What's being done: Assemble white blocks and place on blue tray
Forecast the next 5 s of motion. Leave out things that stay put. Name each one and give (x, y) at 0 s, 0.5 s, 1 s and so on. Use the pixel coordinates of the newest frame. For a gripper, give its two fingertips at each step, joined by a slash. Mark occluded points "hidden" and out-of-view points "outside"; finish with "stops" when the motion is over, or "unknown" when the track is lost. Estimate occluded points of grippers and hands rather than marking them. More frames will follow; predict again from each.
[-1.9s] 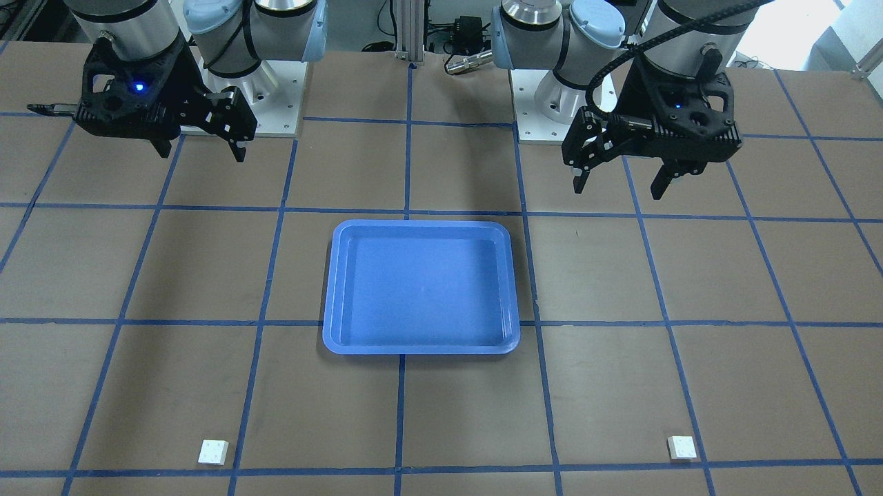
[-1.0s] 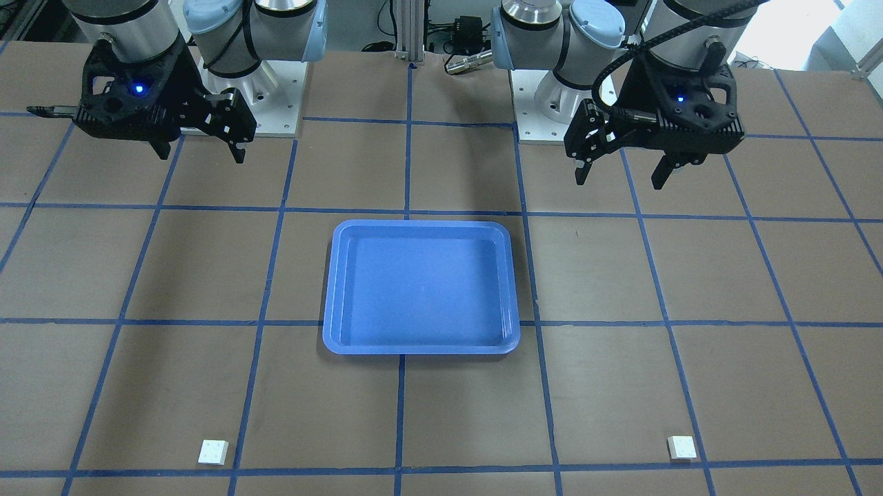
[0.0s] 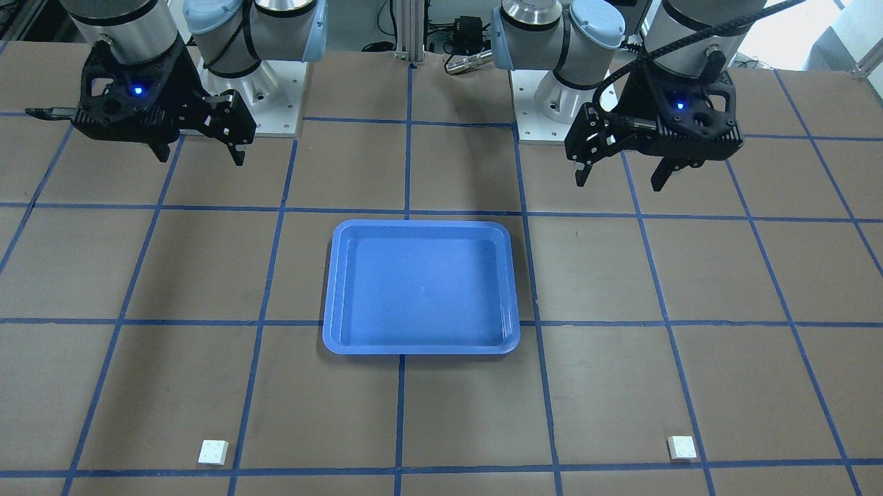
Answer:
white block: (682, 446) (682, 446) (682, 446) (682, 446) (682, 446) (682, 446) (682, 446) (633, 404) (582, 360) (534, 321) (499, 305)
robot's left gripper: (649, 192)/(580, 187) (693, 247)/(629, 245) (719, 341)/(659, 342) (723, 407)/(666, 406) (720, 439)/(665, 438) (707, 442)/(655, 442) (687, 443)/(663, 442) (671, 434)/(651, 433) (612, 374)/(592, 373) (533, 314)/(513, 314) (478, 286)/(459, 286)
robot's right gripper: (239, 162)/(171, 159) (241, 162)/(173, 159) (218, 179)/(150, 186) (164, 252)/(98, 287) (159, 308)/(103, 359) (166, 333)/(122, 389) (181, 361)/(145, 420) (173, 390)/(139, 451) (176, 403)/(148, 465) (186, 414)/(161, 476) (197, 425)/(176, 487)

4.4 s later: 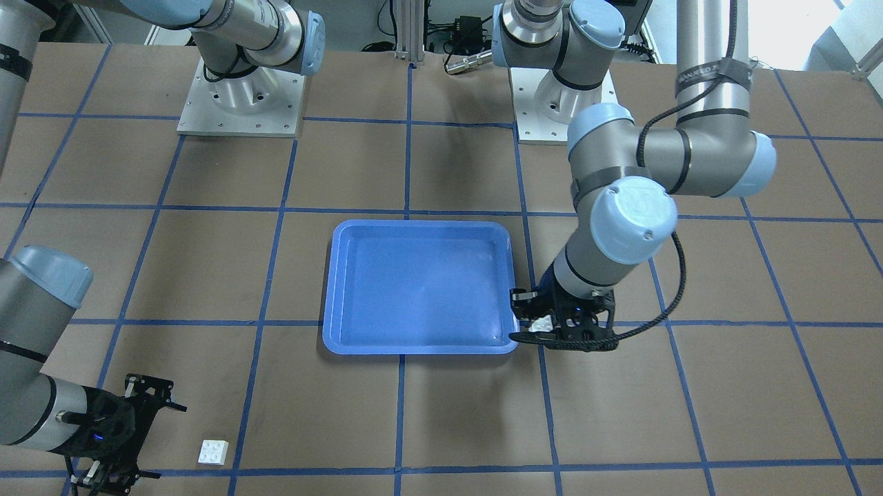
white block: (212, 452) (212, 452) (212, 452) (212, 452) (212, 452) (228, 435) (245, 414) (279, 376) (320, 328) (356, 289) (371, 285)
white block: (541, 324) (506, 308) (471, 293) (444, 281) (444, 283) hidden hidden hidden hidden (444, 285) (444, 285)
robot's left gripper: (551, 325)/(531, 324) (485, 286)/(466, 286) (455, 278)/(437, 279) (452, 277)/(435, 277) (453, 280)/(435, 281) (451, 282)/(433, 282) (462, 280)/(421, 281) (478, 284)/(434, 283) (497, 283)/(457, 279) (474, 283)/(461, 283) (464, 279)/(464, 279)
robot's right gripper: (184, 411)/(158, 472) (196, 424)/(175, 486) (208, 426)/(189, 487) (215, 427)/(198, 484) (217, 434)/(205, 475) (220, 441)/(214, 464) (236, 418)/(229, 443) (282, 341)/(277, 364) (325, 294)/(321, 314) (358, 279)/(355, 298) (377, 274)/(375, 293)

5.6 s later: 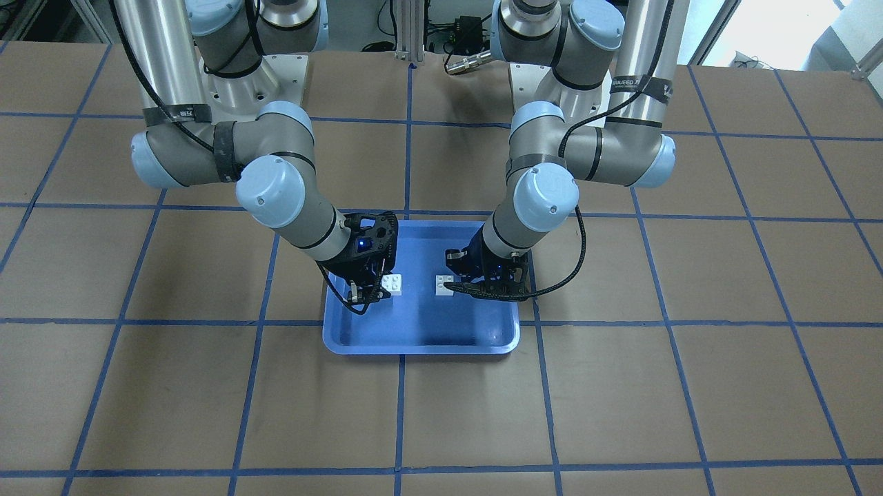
white block: (392, 285) (401, 286) (410, 286) (416, 287) (421, 287) stops
robot's right gripper: (394, 276)/(393, 293) (401, 276)/(399, 293) (409, 277)/(407, 294) (417, 282)/(415, 299) (419, 284)/(416, 301) (425, 280)/(422, 296) (427, 269)/(422, 301) (413, 256)/(400, 299) (374, 267)/(339, 303) (334, 268)/(281, 284) (288, 248)/(226, 251)

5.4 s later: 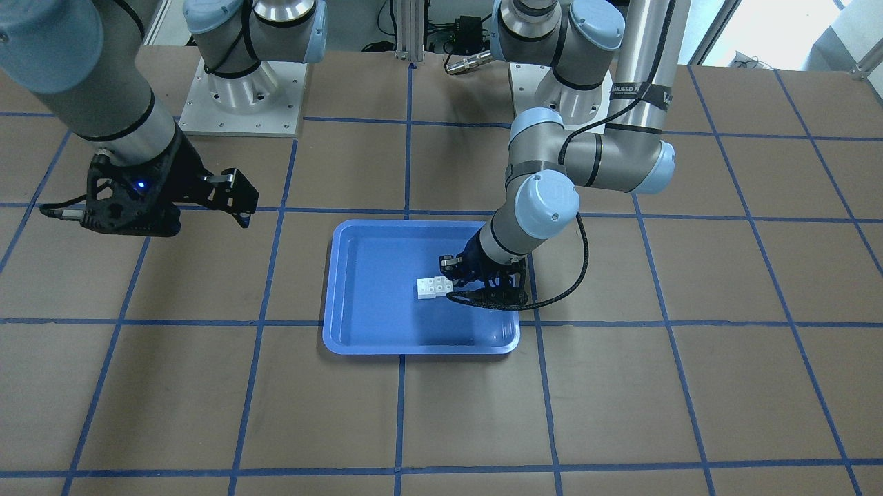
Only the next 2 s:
robot's left gripper: (456, 283)/(455, 282) (505, 290)/(479, 290) (613, 250)/(551, 246) (642, 189)/(574, 184) (656, 181)/(585, 178)
robot's right gripper: (247, 223)/(183, 221) (225, 189)/(159, 184) (227, 169)/(164, 157) stops

